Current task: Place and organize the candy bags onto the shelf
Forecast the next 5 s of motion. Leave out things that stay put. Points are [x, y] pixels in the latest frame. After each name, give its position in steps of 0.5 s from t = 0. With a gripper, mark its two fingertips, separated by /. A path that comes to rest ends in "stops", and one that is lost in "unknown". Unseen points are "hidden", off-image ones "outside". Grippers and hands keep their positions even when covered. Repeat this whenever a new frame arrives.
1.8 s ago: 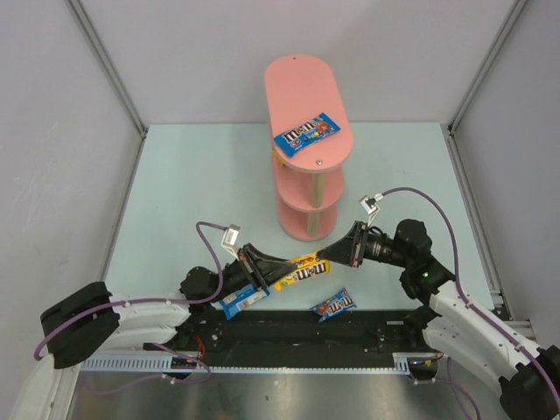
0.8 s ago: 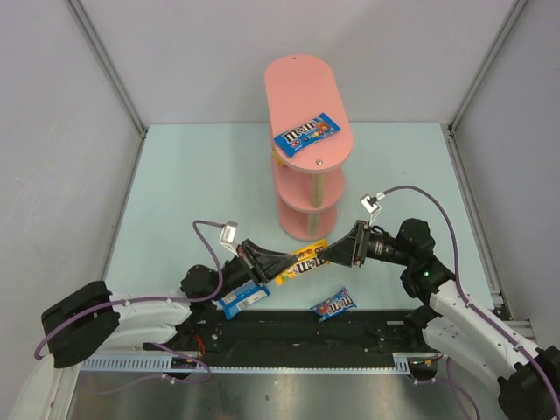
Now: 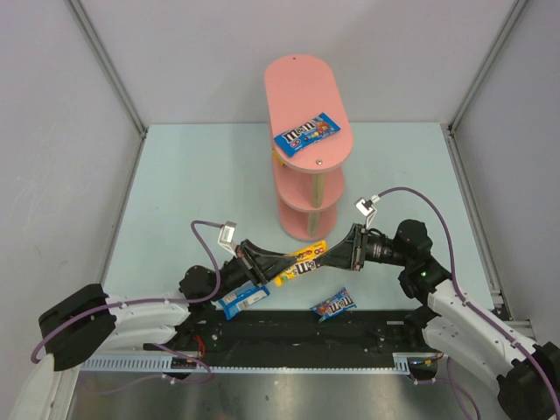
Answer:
yellow M&M's bag: [300, 262] [296, 260] [301, 257] [307, 255] [307, 256] [308, 257] [310, 261] [310, 259] [312, 254] [332, 237] [364, 206]
robot's left gripper: [294, 256]/[294, 256] [287, 253]/[287, 254] [293, 254]/[293, 254] [301, 250]/[301, 250] [301, 250]/[301, 250] [302, 251]/[302, 251] [304, 255]/[304, 255] [304, 252]/[304, 252] [301, 252]/[302, 257] [267, 240]/[260, 257] [248, 239]/[235, 262]
robot's right gripper: [318, 258]/[318, 257] [330, 246]/[330, 246] [327, 248]/[330, 245] [322, 254]/[323, 251] [321, 252]/[322, 250] [321, 252]/[322, 249] [321, 251]/[322, 249] [321, 251]/[323, 249] [323, 248]/[323, 248] [344, 236]/[344, 236] [380, 209]/[380, 209]

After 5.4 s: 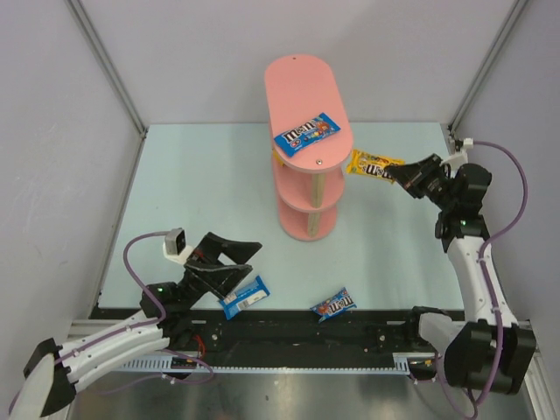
yellow M&M's bag: [375, 166] [333, 153] hidden hidden hidden hidden hidden hidden hidden hidden hidden
robot's left gripper: [260, 243]/[251, 264] [261, 244]/[256, 263] [255, 246]/[249, 264] [256, 246]/[250, 264] [250, 245]/[245, 264] stops
robot's right gripper: [388, 168]/[388, 168] [347, 153]/[347, 153] [326, 149]/[326, 149] [314, 149]/[314, 149] [313, 146]/[313, 146] [318, 139]/[318, 139] [319, 134]/[319, 134] [324, 127]/[324, 127] [325, 140]/[325, 140] [328, 152]/[328, 152] [338, 151]/[338, 151]

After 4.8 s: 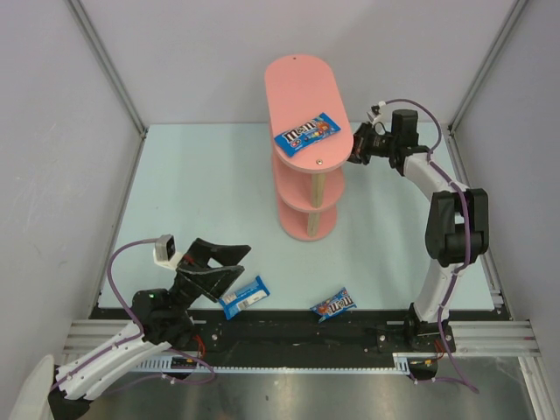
robot's left gripper: [249, 246]/[242, 265] [248, 246]/[242, 265] [247, 246]/[241, 265] [248, 247]/[242, 266] [249, 248]/[243, 266] [249, 248]/[244, 266] [250, 248]/[244, 266] [252, 249]/[248, 266] [257, 253]/[261, 266] stops
robot's right gripper: [332, 154]/[332, 154] [342, 147]/[342, 147] [328, 157]/[328, 157] [319, 154]/[319, 154] [317, 151]/[317, 151] [318, 153]/[319, 155] [324, 147]/[329, 154] [350, 156]/[357, 166] [351, 199]/[361, 208] [348, 236]/[361, 243] [344, 271]/[357, 275]

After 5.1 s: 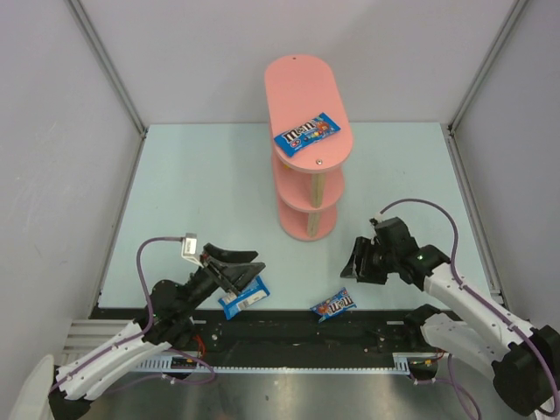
blue M&M's bag: [333, 304] [333, 304] [330, 303] [319, 277] [313, 255] [305, 260] [303, 258] [302, 255] [301, 255] [300, 256] [301, 259]
robot's left gripper: [256, 252]/[263, 262] [258, 250]/[264, 261] [257, 249]/[262, 261] [264, 251]/[269, 262] [278, 266]/[286, 274] [288, 261]/[295, 264] [291, 258]/[298, 259] [298, 257]/[303, 257] [300, 257]/[304, 257] stops
robot's right gripper: [342, 275]/[356, 279] [344, 291]/[358, 295] [341, 294]/[341, 294] [331, 267]/[331, 267] [326, 246]/[326, 246] [320, 249]/[320, 249] [318, 245]/[318, 245] [317, 244]/[317, 244] [315, 244]/[315, 244] [313, 243]/[314, 243] [309, 241]/[326, 239]

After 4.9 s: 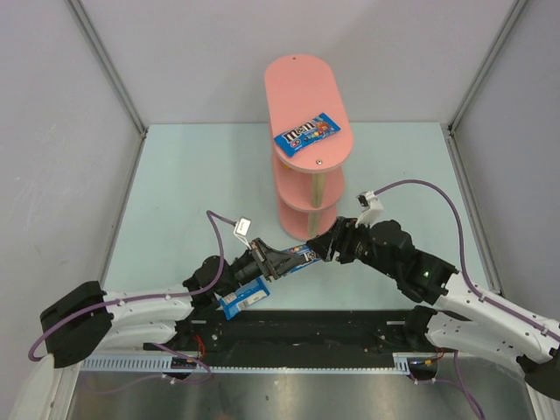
blue M&M's bag: [299, 258] [308, 265] [312, 263] [312, 259] [315, 257] [315, 242] [309, 168] [320, 99] [323, 99] [327, 95] [316, 86]
robot's left gripper: [303, 257]/[304, 257] [306, 264]/[306, 265] [310, 265]/[311, 266] [312, 261]/[312, 261] [312, 259]/[312, 261] [288, 257]/[281, 266] [273, 254]/[272, 265] [273, 255]/[275, 265] [272, 253]/[275, 262] stops
robot's right gripper: [308, 242]/[324, 240] [323, 232]/[335, 230] [320, 251]/[329, 244] [318, 258]/[325, 252] [320, 255]/[321, 254] [323, 241]/[324, 240] [315, 170]/[316, 168] [330, 75]/[331, 75] [325, 75]/[325, 76] [335, 71]/[335, 71] [330, 58]/[330, 58]

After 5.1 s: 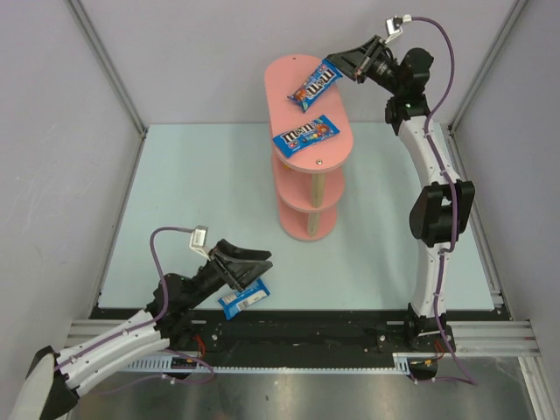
blue M&M's bag: [315, 85] [299, 81] stops
robot's left gripper: [270, 252]/[271, 261] [267, 251]/[268, 259] [267, 251]/[268, 259] [264, 250]/[265, 259] [264, 250]/[265, 259] [264, 251]/[265, 259] [248, 255]/[260, 254] [240, 275]/[262, 272] [243, 279]/[263, 279] [250, 278]/[265, 279] [257, 283]/[258, 283]
robot's right gripper: [327, 58]/[327, 58] [318, 61]/[318, 61] [329, 61]/[329, 61] [328, 61]/[328, 61] [326, 61]/[327, 62] [330, 61]/[337, 69] [374, 91]/[382, 99] [364, 126]/[374, 132] [353, 146]/[363, 152] [354, 149]/[364, 155] [353, 153]/[363, 159]

